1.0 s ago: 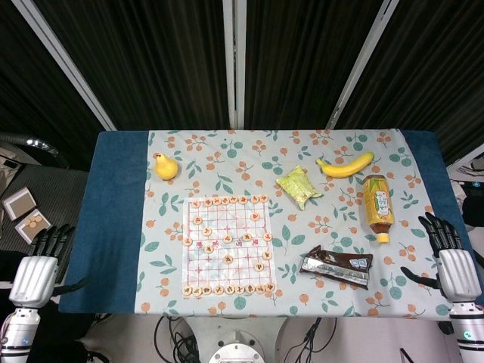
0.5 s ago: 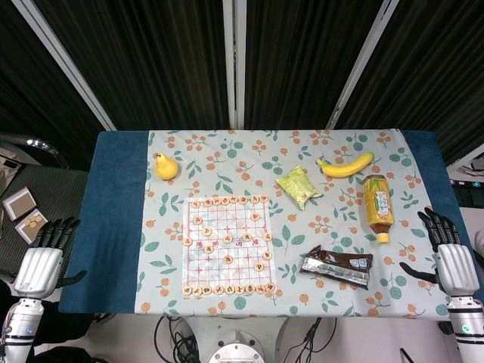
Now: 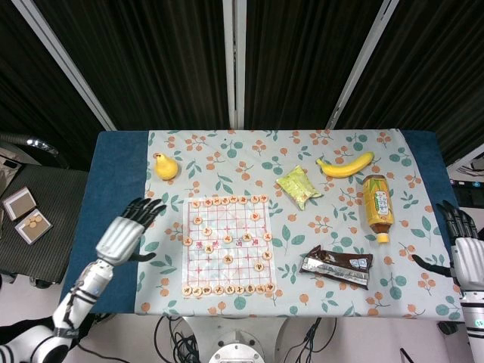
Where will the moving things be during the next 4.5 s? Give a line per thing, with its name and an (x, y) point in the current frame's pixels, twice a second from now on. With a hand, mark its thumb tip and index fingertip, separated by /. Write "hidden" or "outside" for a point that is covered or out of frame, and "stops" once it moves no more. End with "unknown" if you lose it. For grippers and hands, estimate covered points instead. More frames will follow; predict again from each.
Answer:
round wooden xiangqi piece: (247, 237) (247, 237) (247, 237) (247, 237) (247, 237) (247, 237) (246, 234) (245, 229) stops
left robot hand: (155, 254)/(166, 206) (209, 249)/(220, 206) (234, 253)/(246, 213) (247, 247)/(256, 220) (249, 244)/(254, 227) (248, 244)/(251, 230) (246, 240)/(247, 229) (246, 235)/(247, 223) (248, 232)/(251, 219) (237, 224)/(245, 200)
right robot hand: (413, 256)/(437, 204) (421, 254)/(451, 203) (427, 253)/(461, 205) (433, 255)/(470, 206) (435, 255)/(473, 207) (435, 255)/(473, 208) (434, 255)/(471, 208) (433, 256)/(469, 207) stops

